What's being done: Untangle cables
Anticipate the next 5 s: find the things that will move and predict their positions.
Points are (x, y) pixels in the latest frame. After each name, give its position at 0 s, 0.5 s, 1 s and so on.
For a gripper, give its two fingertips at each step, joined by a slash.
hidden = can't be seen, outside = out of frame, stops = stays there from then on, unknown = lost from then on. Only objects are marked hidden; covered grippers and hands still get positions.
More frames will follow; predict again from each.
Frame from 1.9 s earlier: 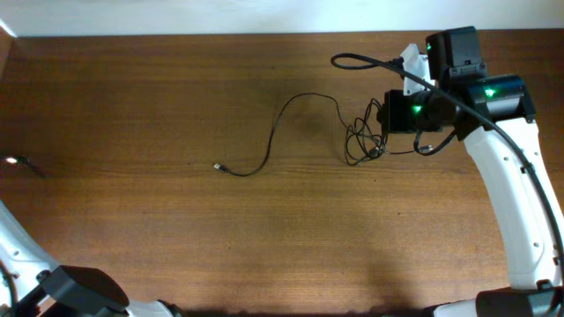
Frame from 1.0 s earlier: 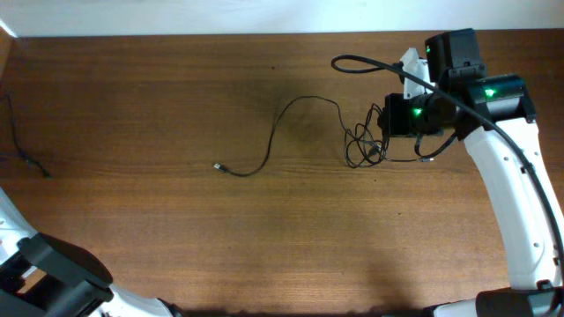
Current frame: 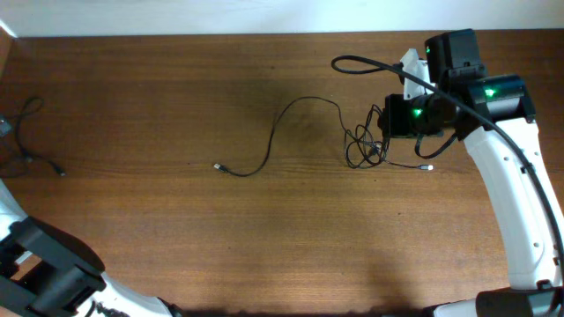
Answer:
black cable with dark plugs: (25, 141) (35, 151) (43, 159) stops
tangled black USB cables: (340, 143) (340, 143) (340, 144) (337, 142) (294, 152) (278, 163) (283, 165) (294, 164) (300, 168) (296, 153) (288, 126)
robot's left gripper: outside outside/(6, 138) outside/(25, 105) (152, 68)/(192, 60) (166, 62)/(207, 56) (165, 63)/(206, 56) (232, 106)/(260, 106) (281, 122)/(306, 128) (314, 141)/(331, 148) (329, 147)/(334, 149) (323, 73)/(323, 73)
robot's right gripper: (380, 123)/(380, 123) (380, 123)/(380, 123) (380, 123)/(380, 123) (376, 120)/(376, 120) (305, 129)/(305, 129) (269, 145)/(296, 145) (341, 110)/(372, 119) (355, 112)/(389, 119) (396, 112)/(430, 123) stops

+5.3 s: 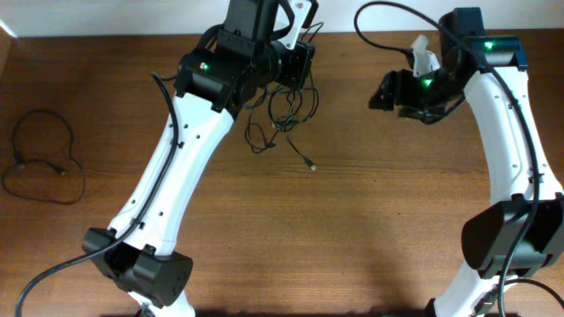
tangled black USB cables: (284, 110) (281, 103) (271, 100) (279, 113) (287, 126) (299, 144) (288, 117) (278, 91) (256, 96) (242, 95) (242, 97)
robot's left gripper: (308, 53)/(308, 53) (275, 42)/(275, 42) (281, 34)/(281, 34) (201, 21)/(201, 21) (180, 23)/(180, 23) (236, 70)/(236, 70) (230, 5)/(230, 5) outside (210, 1)/(210, 1) outside outside
robot's right gripper: (369, 104)/(395, 112) (303, 78)/(322, 87) (295, 88)/(299, 91) (329, 111)/(329, 111) (378, 123)/(378, 123) (354, 127)/(354, 127) (342, 132)/(342, 132) (346, 132)/(346, 132) (339, 115)/(347, 116) (283, 99)/(298, 101) (263, 84)/(278, 84)

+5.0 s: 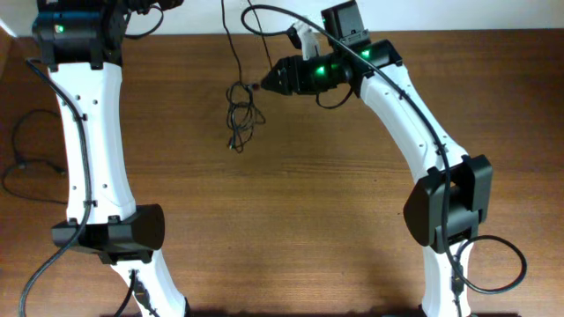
tangled black USB cables: (242, 97) (259, 85) (265, 72) (266, 63) (275, 80) (288, 107) (290, 116) (288, 107) (290, 115) (299, 152) (297, 154)
robot's left gripper: outside outside outside outside outside (188, 42)/(188, 42) (180, 73)/(180, 73) (129, 74)/(129, 74) (144, 79)/(144, 79) (202, 92)/(217, 91) (215, 88)/(240, 91)
robot's right gripper: (263, 84)/(278, 84) (253, 89)/(269, 88) (261, 55)/(278, 63) (268, 46)/(285, 58) (276, 64)/(285, 70) (310, 107)/(311, 107) (332, 110)/(332, 110) (400, 99)/(400, 99) (403, 108)/(403, 108) (353, 131)/(354, 131) (353, 131)/(353, 131)

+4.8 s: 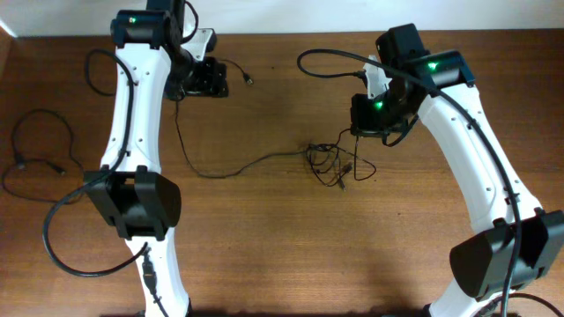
tangled black USB cables: (298, 156) (297, 152) (296, 149) (295, 145) (295, 145) (295, 145) (295, 143) (291, 133) (288, 123) (286, 123) (283, 125)
robot's left gripper: (200, 92)/(229, 92) (266, 104)/(283, 113) (314, 132)/(324, 144) (314, 144)/(316, 147) (313, 141)/(318, 148) (319, 143)/(322, 148) (318, 142)/(321, 149) (319, 147)/(319, 147) (281, 102)/(281, 102) (279, 102)/(279, 102) (286, 106)/(286, 106)
robot's right gripper: (353, 131)/(353, 131) (353, 131)/(353, 131) (353, 131)/(354, 131) (353, 131)/(354, 131) (353, 131)/(354, 131) (353, 131)/(354, 131) (353, 131)/(354, 131) (353, 131)/(353, 131) (384, 134)/(384, 134) (357, 127)/(371, 131) (321, 106)/(333, 108)

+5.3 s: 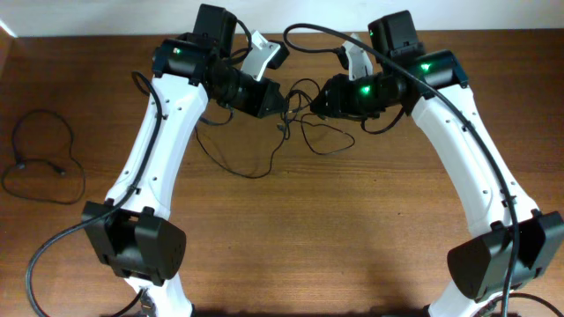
tangled black USB cables: (282, 127) (291, 122) (297, 126) (303, 129) (309, 132) (314, 135) (318, 136) (320, 141) (317, 141) (311, 137) (311, 133)
robot's left gripper: (287, 106)/(287, 106) (302, 102)/(302, 102) (285, 89)/(285, 89) (231, 89)/(231, 89) (157, 88)/(157, 88) (113, 97)/(113, 97) (110, 103)/(110, 103) (211, 100)/(212, 100) (230, 103)/(268, 106) (279, 107)/(299, 112) (331, 113)/(347, 118)
robot's right gripper: (313, 107)/(324, 109) (309, 100)/(321, 102) (341, 99)/(341, 99) (367, 112)/(367, 112) (402, 125)/(402, 125) (430, 128)/(430, 128) (430, 126)/(430, 126) (392, 128)/(392, 128) (391, 128)/(391, 128) (381, 112)/(381, 112) (379, 92)/(379, 92)

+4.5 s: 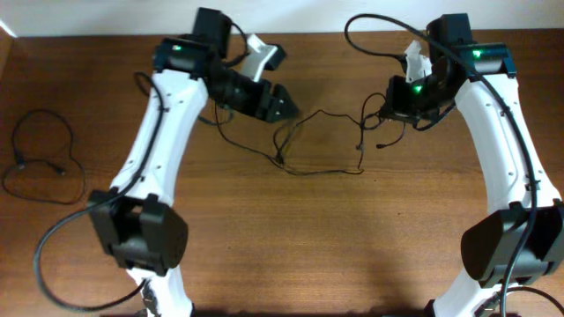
tangled black USB cables: (311, 137) (311, 133) (311, 132) (308, 129) (295, 121) (288, 125) (287, 126) (288, 125) (287, 127) (279, 133) (253, 127)
robot's left gripper: (279, 107)/(299, 112) (331, 113)/(347, 118) (346, 128)/(346, 128) (344, 119)/(352, 120) (321, 103)/(321, 103) (290, 104)/(290, 104) (289, 107)/(289, 107) (294, 105)/(294, 105) (303, 109)/(303, 109) (243, 104)/(243, 104) (163, 103)/(163, 103)
robot's right gripper: (381, 112)/(381, 112) (379, 92)/(379, 92) (379, 92)/(379, 92) (379, 92)/(379, 92) (375, 109)/(385, 114) (331, 105)/(350, 109) (313, 83)/(323, 87) (302, 93)/(311, 97) (313, 81)/(316, 82) (325, 114)/(326, 114) (383, 119)/(389, 120)

